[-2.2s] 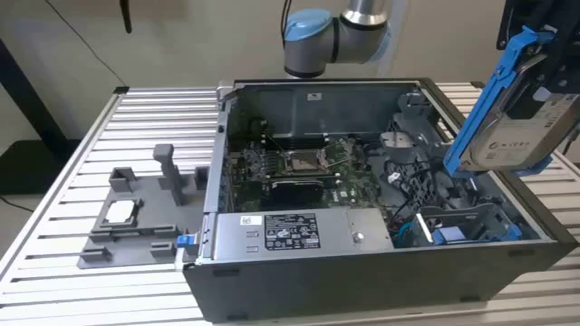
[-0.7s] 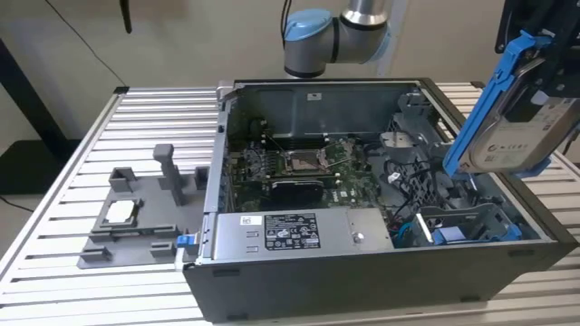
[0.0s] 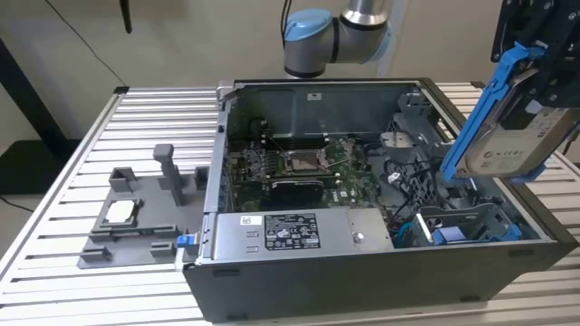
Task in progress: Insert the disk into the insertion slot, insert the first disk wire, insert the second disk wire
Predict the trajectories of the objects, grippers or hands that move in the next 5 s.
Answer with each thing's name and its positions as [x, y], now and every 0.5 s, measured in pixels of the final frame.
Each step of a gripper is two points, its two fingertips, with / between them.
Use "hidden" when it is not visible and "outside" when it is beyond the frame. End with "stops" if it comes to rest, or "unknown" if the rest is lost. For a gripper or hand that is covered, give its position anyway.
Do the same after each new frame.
hard disk in blue caddy: [526, 119] [521, 125] [517, 131] [514, 136] [510, 141] [507, 146] [505, 150] [503, 155] [501, 159] [499, 164] [496, 168]
gripper: [495, 116]/[509, 129] [493, 121]/[506, 135] [490, 125]/[503, 139] [487, 130]/[500, 144] [484, 135]/[496, 149] [481, 139]/[493, 153] [479, 142]/[491, 156] [477, 146]/[489, 160] [474, 151]/[486, 165] [472, 157]/[484, 171] [470, 163]/[481, 177]

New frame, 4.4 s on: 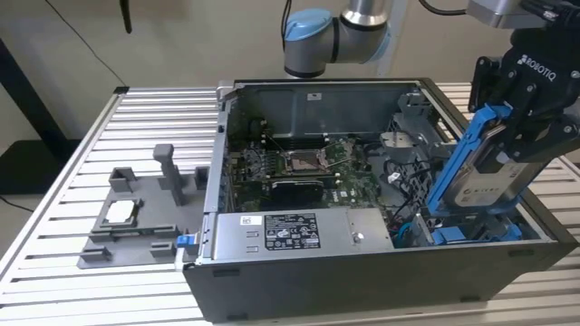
hard disk in blue caddy: [499, 163] [497, 167] [495, 172] [492, 176] [489, 181] [486, 187] [484, 192] [482, 196] [480, 199] [475, 207] [464, 221]
gripper: [473, 156]/[484, 170] [470, 162]/[481, 176] [470, 167]/[481, 182] [467, 171]/[478, 185] [464, 174]/[475, 189] [461, 180]/[471, 194] [458, 185]/[468, 199] [455, 189]/[465, 204] [453, 193]/[462, 208] stops

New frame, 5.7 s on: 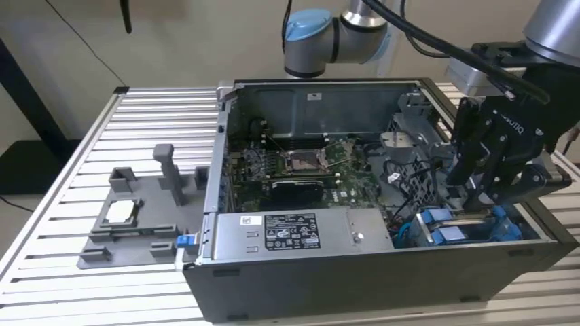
gripper: [454, 183]/[470, 206] [461, 172]/[478, 195] [468, 169]/[485, 192] [472, 164]/[489, 186] [474, 161]/[492, 183] [474, 160]/[493, 182] stops

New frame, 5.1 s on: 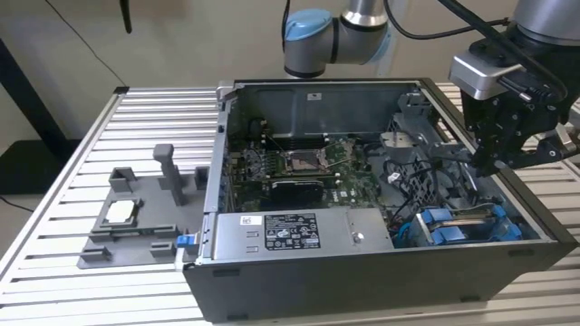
gripper: [474, 161]/[490, 176] [479, 166]/[485, 172] [479, 166]/[484, 171] [479, 166]/[484, 171] [479, 167]/[484, 172] [478, 169]/[484, 174] [479, 173]/[485, 178] [479, 177]/[484, 182] [478, 181]/[484, 186] [479, 185]/[484, 190] [480, 190]/[485, 195]

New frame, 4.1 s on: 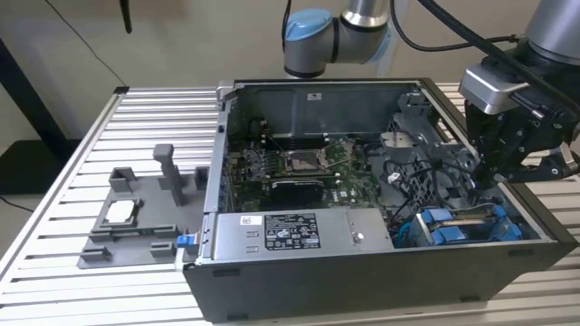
gripper: [478, 181]/[484, 187] [479, 186]/[484, 191] [480, 190]/[485, 196] [479, 192]/[484, 198] [479, 194]/[484, 200] [478, 197]/[482, 202] [477, 199]/[481, 204] stops

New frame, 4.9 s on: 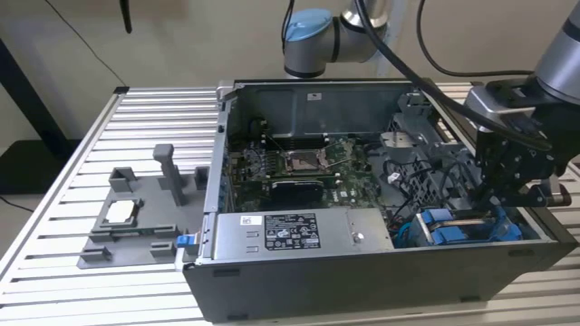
gripper: [478, 201]/[482, 207] [478, 202]/[481, 208] [477, 202]/[480, 208] [476, 203]/[480, 209] [476, 203]/[479, 209] [474, 205]/[478, 211] [473, 205]/[477, 212] [474, 200]/[481, 211] [481, 192]/[488, 202] [488, 182]/[495, 193] [494, 174]/[502, 184]

